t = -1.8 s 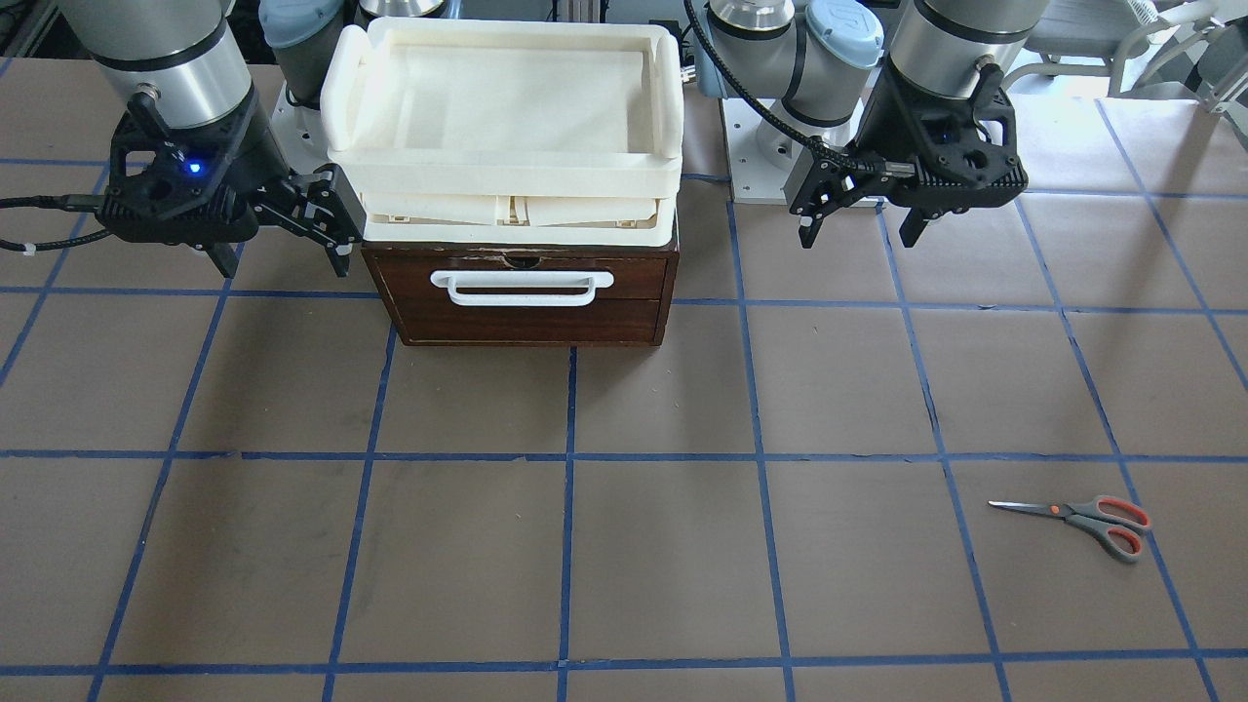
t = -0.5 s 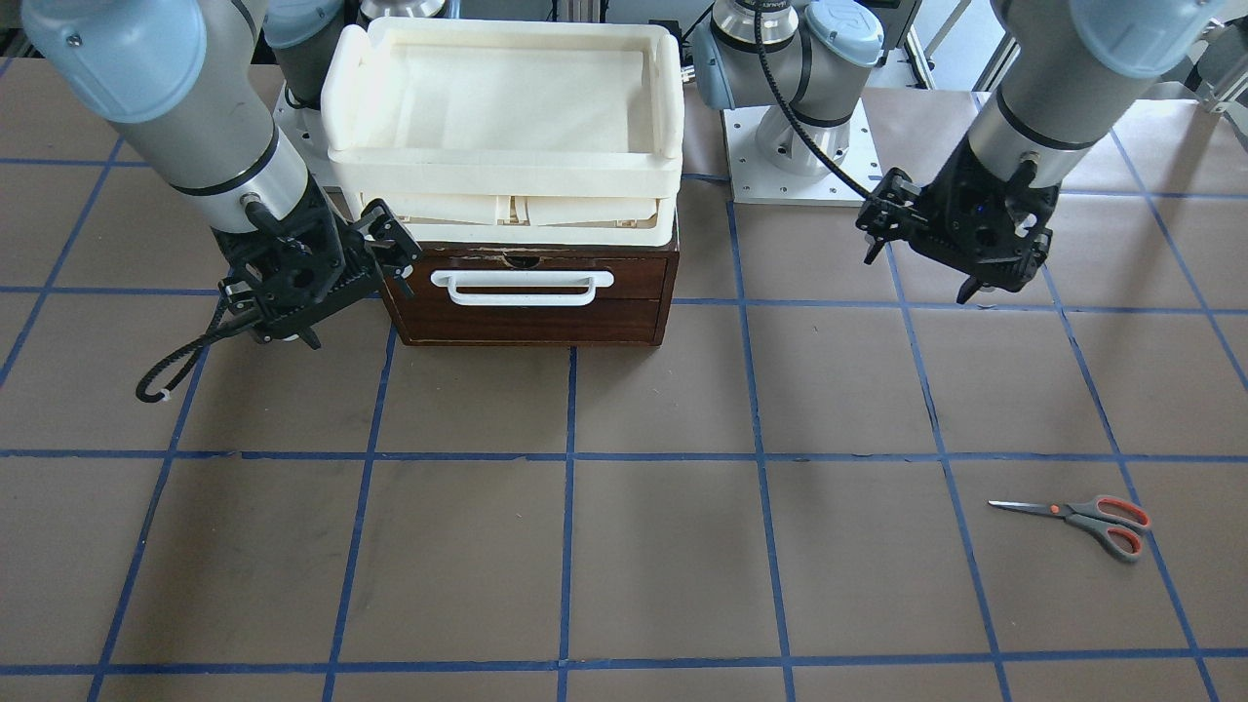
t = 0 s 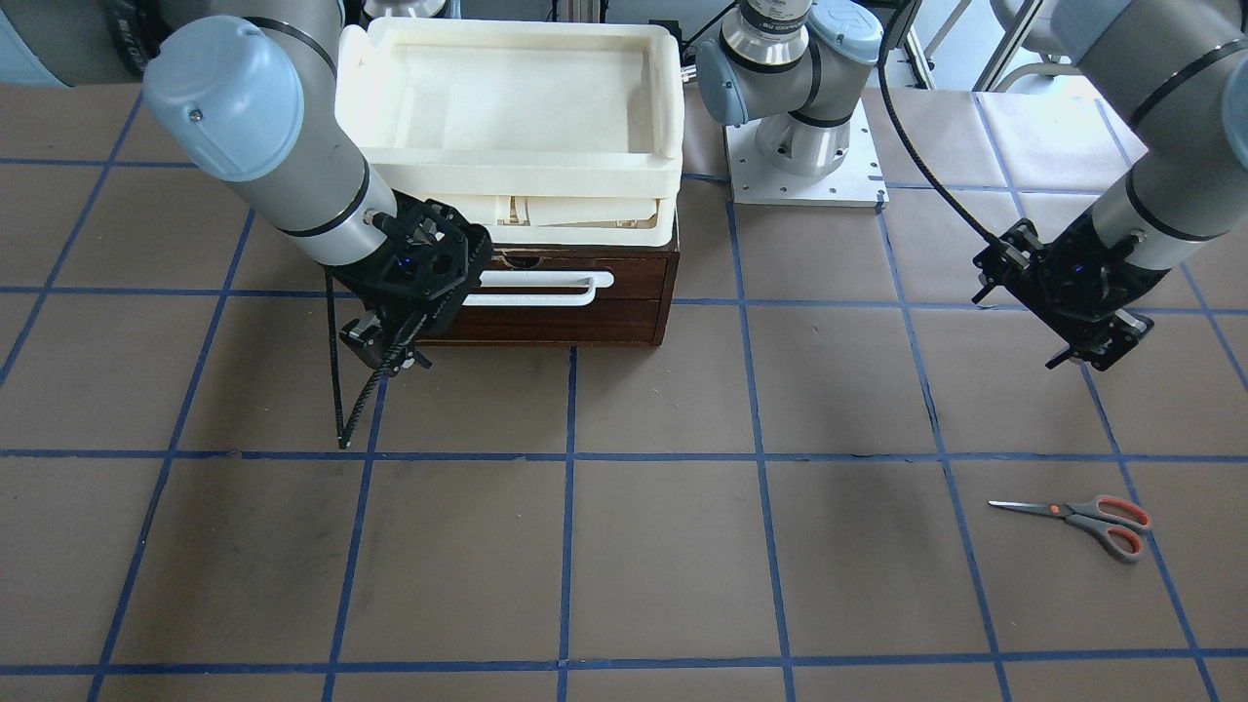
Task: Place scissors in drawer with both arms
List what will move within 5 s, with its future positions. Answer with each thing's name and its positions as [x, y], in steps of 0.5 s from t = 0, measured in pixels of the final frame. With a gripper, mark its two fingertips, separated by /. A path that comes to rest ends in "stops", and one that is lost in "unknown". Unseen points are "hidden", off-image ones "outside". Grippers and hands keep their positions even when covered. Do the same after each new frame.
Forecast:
robot's left gripper: [1045, 361]/[978, 303] [1100, 425]/[1049, 358] [1115, 485]/[1085, 415] [1112, 518]/[1095, 452] [1091, 525]/[1082, 467] [1078, 533]/[1069, 476] [1073, 535]/[1065, 481] [1069, 527]/[1064, 492] [1075, 521]/[1072, 499] [1088, 517]/[1083, 495] [1082, 510]/[1077, 487]
robot's right gripper: [470, 281]/[422, 354] [519, 300]/[497, 379] [509, 292]/[509, 373] [504, 272]/[509, 352] [512, 268]/[516, 346] [509, 274]/[513, 349] [504, 282]/[505, 356] [509, 285]/[511, 354] [515, 282]/[517, 348] [514, 283]/[516, 342] [506, 295]/[507, 337]

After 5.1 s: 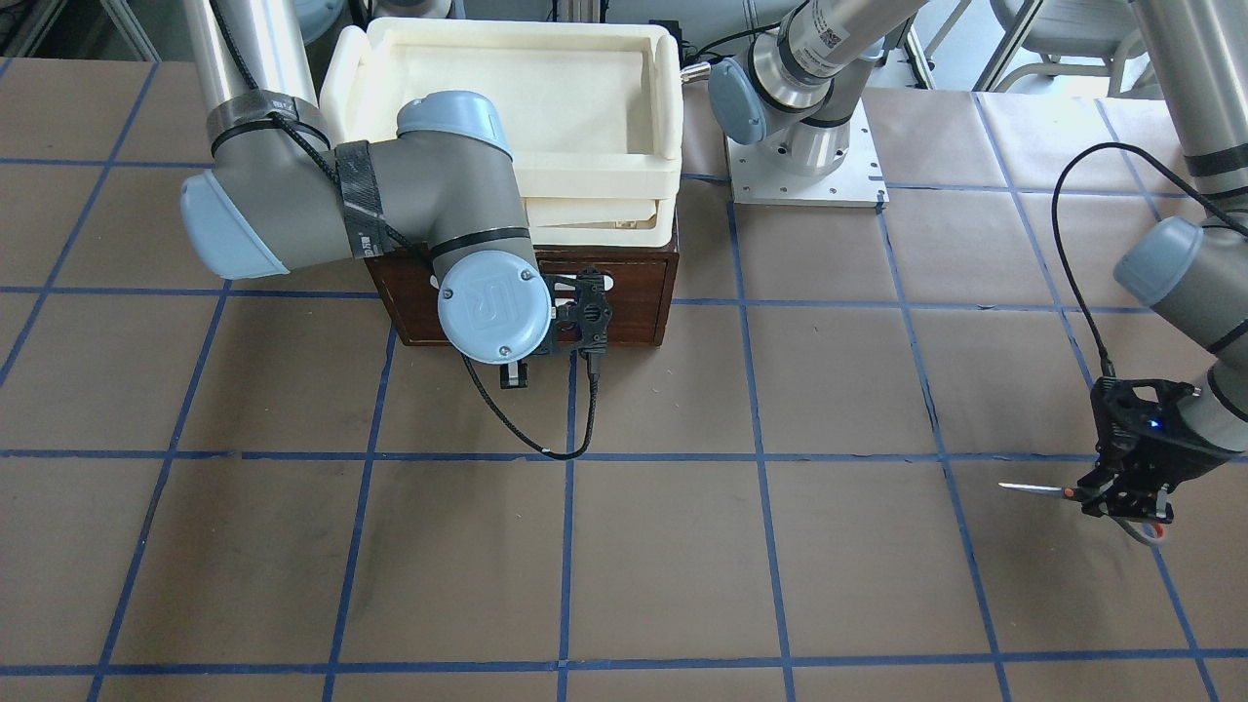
orange-and-grey scissors: [1102, 503] [1089, 489] [1075, 477] [1062, 470] [1051, 464] [1050, 463] [1049, 462] [1047, 460] [1046, 458] [1046, 456] [1025, 442]
wooden drawer with white handle: [523, 263] [523, 270] [523, 279] [524, 290] [525, 301] [526, 315] [527, 328] [527, 336] [528, 343] [530, 349] [530, 353]
robot's left gripper: [1080, 509]/[1076, 486] [1070, 496]/[1067, 473] [1053, 484]/[1051, 461] [1038, 476]/[1035, 452] [1035, 474]/[1033, 451] [1032, 474]/[1030, 450] [1031, 473]/[1029, 450] [1029, 471]/[1027, 447] [1028, 470]/[1026, 446] [1027, 468]/[1025, 444] [1019, 460]/[1017, 436]
robot's right gripper: [506, 297]/[507, 336] [507, 312]/[508, 339] [512, 329]/[513, 357] [517, 351]/[518, 382] [514, 362]/[514, 392] [517, 384]/[518, 416] [518, 406]/[519, 438] [519, 417]/[519, 450] [522, 431]/[523, 464] [525, 441]/[526, 474] [527, 446]/[528, 481]

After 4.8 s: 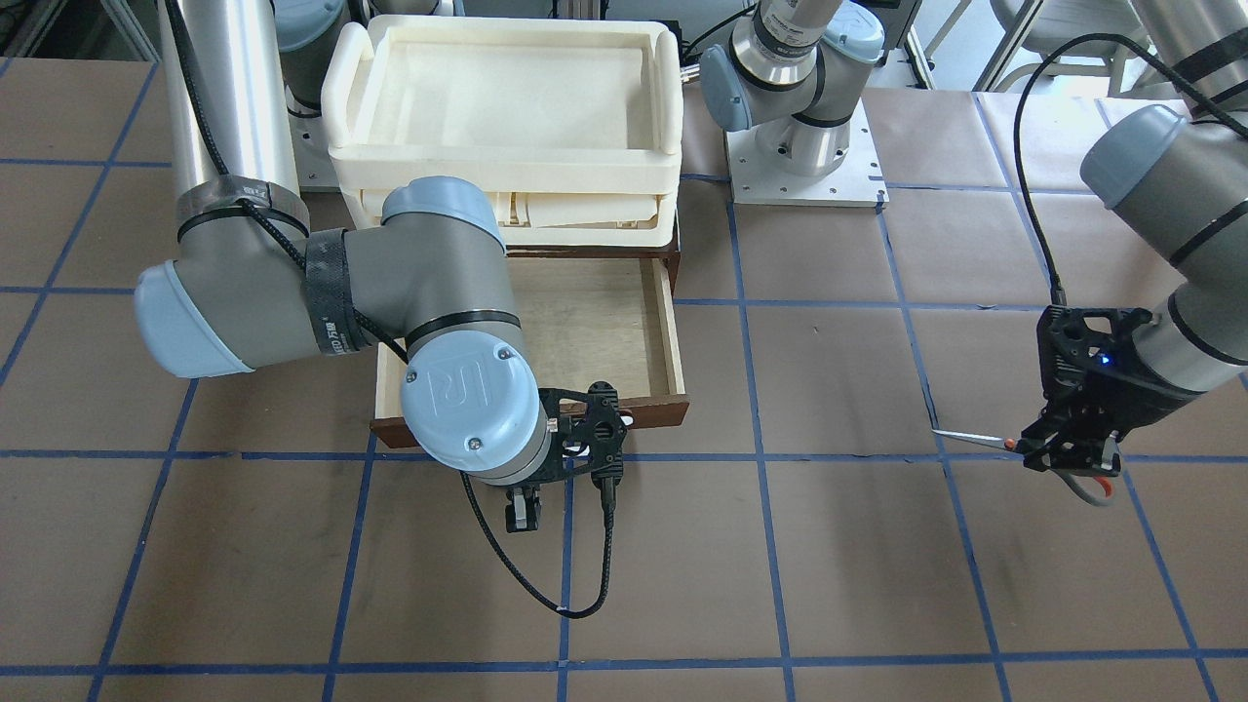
orange-and-grey scissors: [1045, 454] [997, 427] [943, 399] [816, 371] [690, 344] [591, 327] [556, 330] [563, 331] [566, 336] [567, 342] [567, 348]
robot's left gripper: [1026, 465]/[1024, 441] [998, 445]/[996, 419] [925, 408]/[923, 382] [840, 383]/[838, 356] [696, 349]/[693, 324] [566, 332]/[562, 308] [546, 339]/[542, 316] [553, 339]/[550, 316] [558, 348]/[552, 309] [603, 353]/[586, 302] [778, 330]/[721, 274]
robot's right gripper: [526, 443]/[527, 476] [527, 447]/[528, 484] [512, 424]/[508, 502] [422, 371]/[369, 460] [327, 290]/[230, 346] [290, 251]/[184, 276] [308, 264]/[206, 263] [330, 299]/[225, 296] [330, 306]/[225, 302] stops

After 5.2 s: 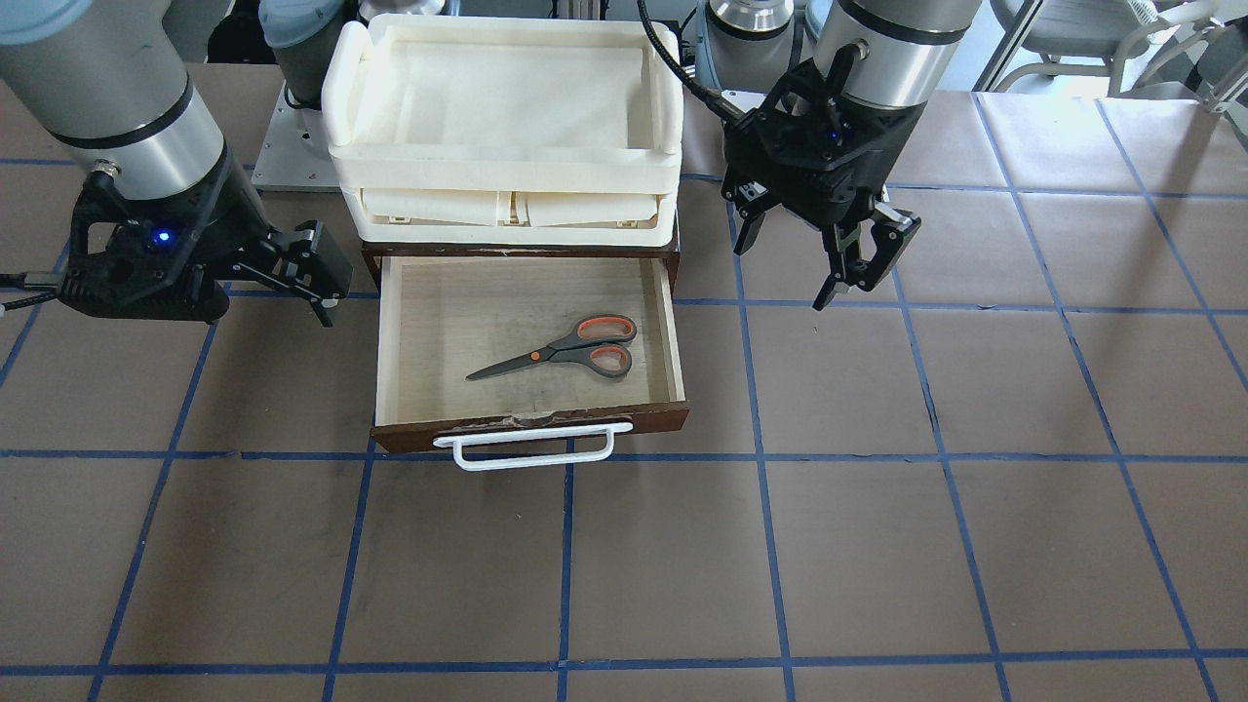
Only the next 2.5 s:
robot's left gripper: [816, 303]/[744, 253] [869, 259]/[779, 231] [899, 238]/[805, 221] [898, 217]/[803, 210] [893, 223]/[800, 217] [888, 231]/[797, 231]

